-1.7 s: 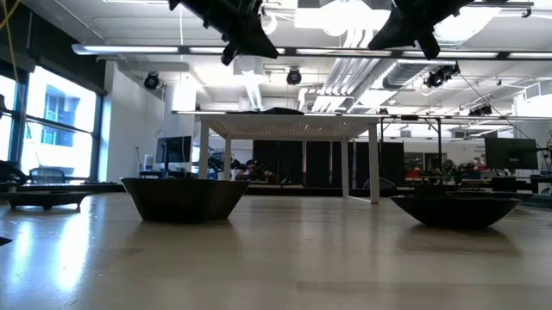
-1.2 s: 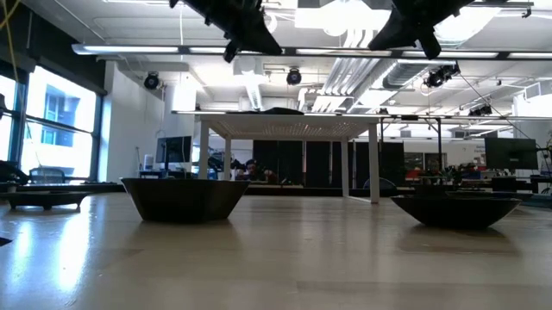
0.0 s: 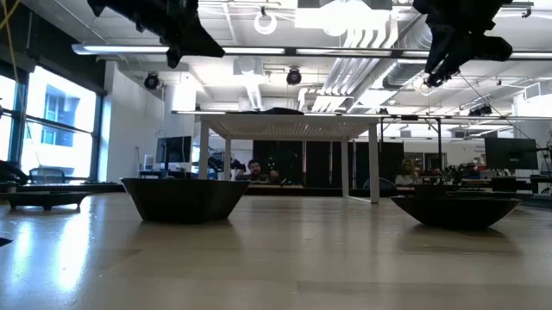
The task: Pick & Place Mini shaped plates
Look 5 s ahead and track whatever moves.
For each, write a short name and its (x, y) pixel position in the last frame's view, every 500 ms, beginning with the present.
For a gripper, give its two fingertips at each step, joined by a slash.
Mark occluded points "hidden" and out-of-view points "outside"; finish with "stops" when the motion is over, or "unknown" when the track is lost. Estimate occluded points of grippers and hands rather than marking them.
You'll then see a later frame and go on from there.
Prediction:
small round black plate: (489, 200) (489, 200) (489, 200) (489, 200) (489, 200) (489, 200) (489, 200) (481, 195) (473, 169) (434, 94) (361, 44)
robot's right gripper: (427, 74)/(435, 79) (457, 115)/(462, 120) (473, 138)/(483, 143) (459, 156)/(463, 160) (462, 177)/(463, 181) (467, 187)/(467, 192) (480, 193)/(477, 198) (476, 195)/(476, 195) (472, 170)/(472, 171) (450, 93)/(450, 93) (347, 39)/(348, 40)

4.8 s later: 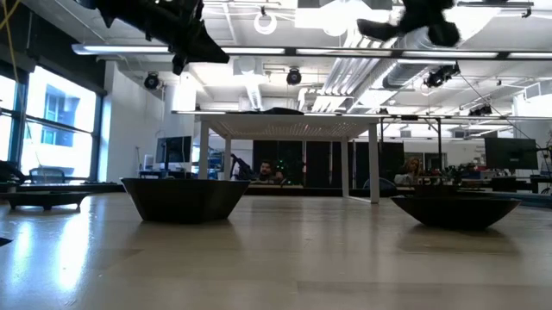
small round black plate: (379, 30) (333, 66) (286, 102) (280, 110) stops
robot's right gripper: (391, 37)/(391, 38) (314, 77)/(314, 77) (307, 102)/(307, 102) (300, 105)/(302, 108) (317, 73)/(318, 73) (390, 106)/(391, 106) (421, 157)/(431, 159) (426, 178)/(434, 177) (424, 182)/(430, 180) (417, 175)/(426, 173) (410, 180)/(418, 177)

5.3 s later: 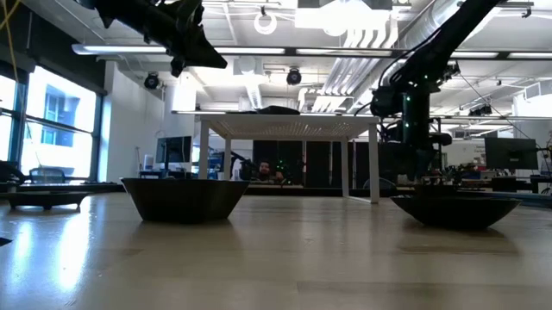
small angular black bowl: (436, 195) (436, 195) (436, 195) (436, 195) (437, 193) (444, 184) (462, 140) (453, 186) (451, 195) (449, 195) (440, 195)
robot's left gripper: (227, 65)/(227, 65) (227, 65)/(227, 65) (227, 65)/(227, 65) (227, 65)/(227, 65) (227, 65)/(227, 65) (227, 65)/(227, 65) (227, 65)/(227, 65) (221, 53)/(221, 53) (213, 49)/(213, 49) stops
robot's right gripper: (413, 181)/(419, 179) (415, 184)/(422, 181) (415, 186)/(421, 184) (415, 187)/(422, 185) (418, 189)/(422, 188) (421, 178)/(421, 178) (437, 123)/(439, 123) (426, 54)/(427, 55) (459, 119)/(475, 123) (460, 182)/(478, 187) (460, 188)/(471, 191)

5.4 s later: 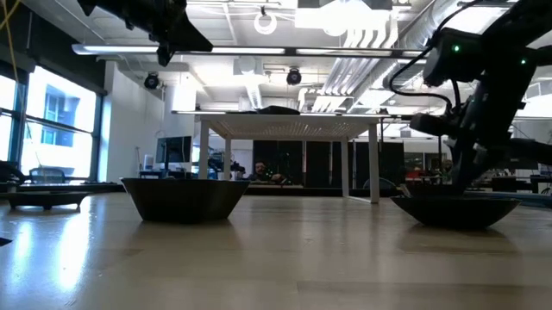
small angular black bowl: (433, 195) (377, 124) (291, 156) (254, 181) (253, 194) (253, 194) (253, 194) (253, 194) (253, 194) (258, 170) (272, 111)
robot's left gripper: (213, 48)/(213, 48) (210, 53)/(210, 53) (210, 52)/(210, 52) (207, 58)/(207, 58) (202, 61)/(202, 61) (194, 98)/(194, 98) (213, 150)/(213, 150) (220, 159)/(231, 151) (215, 184)/(226, 179) (217, 189)/(219, 188) (228, 150)/(229, 150)
robot's right gripper: (455, 191)/(456, 191) (398, 123)/(399, 123) (301, 145)/(301, 145) (268, 173)/(269, 174) (251, 118)/(258, 123) (330, 80)/(331, 81) (363, 60)/(363, 60) (366, 54)/(366, 54) stops

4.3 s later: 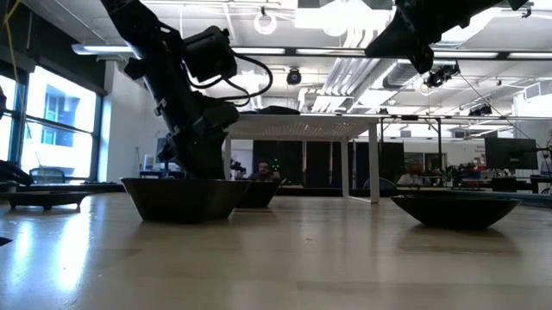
small angular black bowl: (253, 194) (266, 135) (280, 76) (268, 74) (248, 88) (246, 105) (245, 111) stops
robot's left gripper: (214, 189)/(222, 186) (217, 182)/(218, 182) (247, 89)/(247, 89) (253, 54)/(253, 54) (232, 87)/(232, 87) (231, 103)/(231, 103) (227, 106)/(233, 102) (235, 74)/(235, 74) (258, 48)/(258, 48) (261, 48)/(261, 48) (214, 62)/(214, 62)
robot's right gripper: (365, 54)/(365, 54) (365, 55)/(365, 55) (366, 57)/(366, 57) (369, 54)/(369, 54) (369, 55)/(369, 55) (369, 55)/(369, 56) (369, 55)/(369, 55) (370, 56)/(370, 57) (373, 75)/(374, 75) (380, 78)/(380, 79) (401, 74)/(401, 74)

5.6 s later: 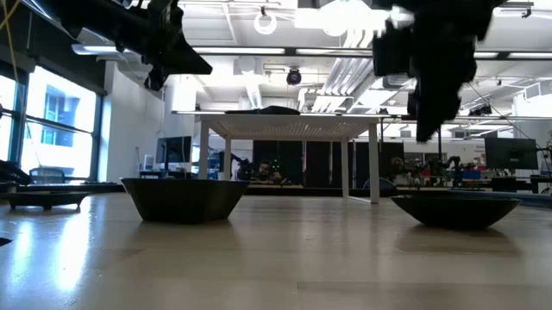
small flat dark plate: hidden hidden hidden hidden hidden hidden hidden hidden (525, 125) (347, 40) (331, 89)
robot's right gripper: (422, 132)/(420, 142) (428, 199)/(422, 206) (458, 158)/(451, 167) outside/(541, 190) outside/(541, 203) outside outside outside (506, 129)/(506, 129) (356, 46)/(357, 47) (336, 102)/(336, 102)

